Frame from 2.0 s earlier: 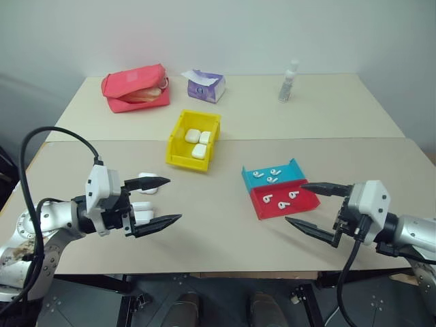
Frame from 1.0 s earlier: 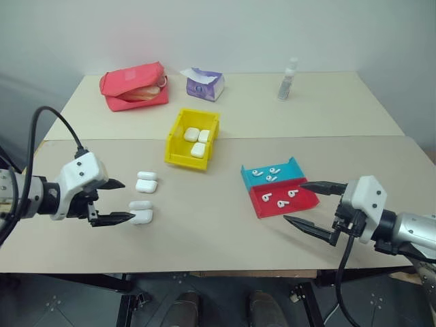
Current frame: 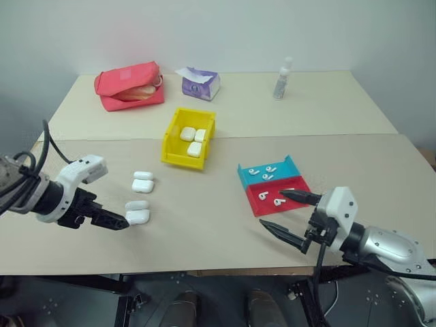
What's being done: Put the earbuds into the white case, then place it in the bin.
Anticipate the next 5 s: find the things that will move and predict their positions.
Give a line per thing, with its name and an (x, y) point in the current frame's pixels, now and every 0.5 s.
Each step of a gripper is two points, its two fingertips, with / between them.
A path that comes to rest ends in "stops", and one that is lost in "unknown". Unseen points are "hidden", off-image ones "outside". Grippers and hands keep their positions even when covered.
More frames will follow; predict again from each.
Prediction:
white earbud case: (139, 213) (139, 213) (141, 213) (141, 212) (141, 210) (147, 189) (159, 140) (205, 144) (217, 153) (216, 157) (216, 157)
left gripper: (117, 215)/(129, 225) (131, 216)/(142, 229) (143, 207)/(153, 221) (149, 205)/(157, 221) (149, 205)/(156, 218) (150, 186)/(159, 199) (154, 140)/(174, 153) (203, 138)/(217, 166) (214, 144)/(228, 174) (213, 149)/(227, 178) (213, 149)/(228, 178)
right gripper: (279, 192)/(259, 219) (274, 188)/(255, 217) (272, 186)/(254, 217) (273, 188)/(255, 218) (274, 192)/(256, 220) (279, 190)/(260, 217) (289, 177)/(269, 206) (305, 170)/(290, 202) (286, 185)/(285, 208) (285, 188)/(280, 205) (283, 190)/(278, 204)

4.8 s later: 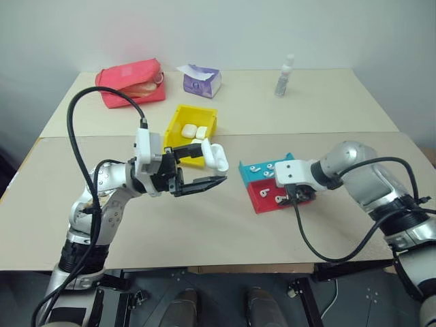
white earbud case: (216, 157) (216, 158) (215, 158) (226, 155) (242, 150) (249, 149) (248, 150) (241, 144) (231, 137) (224, 134) (220, 132)
white earbud: (281, 199) (281, 199) (280, 198) (294, 131) (269, 122) (254, 134) (251, 140) (243, 135) (232, 127) (224, 125) (221, 123)
left gripper: (213, 149)/(228, 177) (213, 150)/(228, 179) (213, 150)/(226, 179) (223, 147)/(238, 177) (238, 142)/(255, 173) (245, 142)/(261, 174) (244, 142)/(260, 174) (237, 136)/(254, 166) (227, 130)/(245, 157) (219, 128)/(239, 155) (216, 126)/(236, 153)
right gripper: (283, 189)/(278, 204) (282, 191)/(279, 204) (280, 194)/(278, 201) (295, 127)/(287, 134) (270, 118)/(261, 126) (255, 126)/(247, 136) (260, 124)/(249, 143) (274, 125)/(265, 150) (272, 140)/(271, 162) (256, 158)/(259, 173) (262, 165)/(262, 175)

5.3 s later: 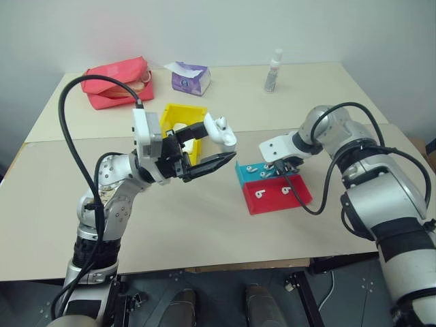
white earbud case: (221, 133) (222, 134) (223, 134) (223, 135) (226, 135) (234, 136) (242, 138) (250, 142) (252, 143) (254, 145) (257, 153)
white earbud: (221, 123) (223, 124) (224, 125) (224, 125) (227, 126) (236, 127) (245, 129) (254, 133) (255, 134) (257, 136) (256, 144)
white earbud: (266, 174) (267, 177) (268, 178) (267, 178) (272, 168) (286, 143) (297, 113) (267, 126) (261, 141) (261, 149) (260, 155)
red and blue tray: (273, 185) (275, 189) (275, 191) (275, 191) (275, 191) (278, 192) (280, 192) stops
left gripper: (216, 127)/(236, 153) (218, 127)/(238, 154) (219, 128)/(239, 155) (218, 129)/(239, 155) (221, 129)/(242, 156) (229, 130)/(249, 158) (238, 131)/(257, 160) (247, 136)/(264, 164) (249, 136)/(266, 165) (251, 139)/(267, 167) (254, 146)/(268, 172)
right gripper: (266, 168)/(264, 178) (263, 169)/(264, 180) (260, 170)/(263, 181) (264, 173)/(264, 182) (271, 164)/(270, 172) (286, 139)/(281, 148) (298, 109)/(290, 117) (268, 122)/(260, 130) (262, 135)/(254, 148) (265, 135)/(257, 154) (269, 130)/(267, 134)

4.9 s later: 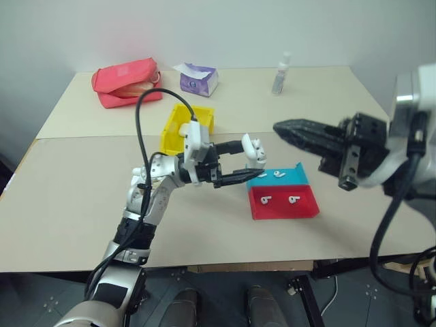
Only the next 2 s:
white earbud case: (254, 152) (270, 159) (258, 134) (213, 112) (198, 125)
red and blue tray: (281, 192) (285, 193) (287, 194) stops
left gripper: (251, 145)/(265, 171) (266, 150)/(280, 178) (251, 125)/(268, 151) (204, 110)/(223, 119) (179, 109)/(212, 121)
right gripper: (275, 124)/(273, 128) (246, 156)/(245, 159) (285, 123)/(283, 127) (277, 151)/(276, 153) (277, 153)/(275, 156)

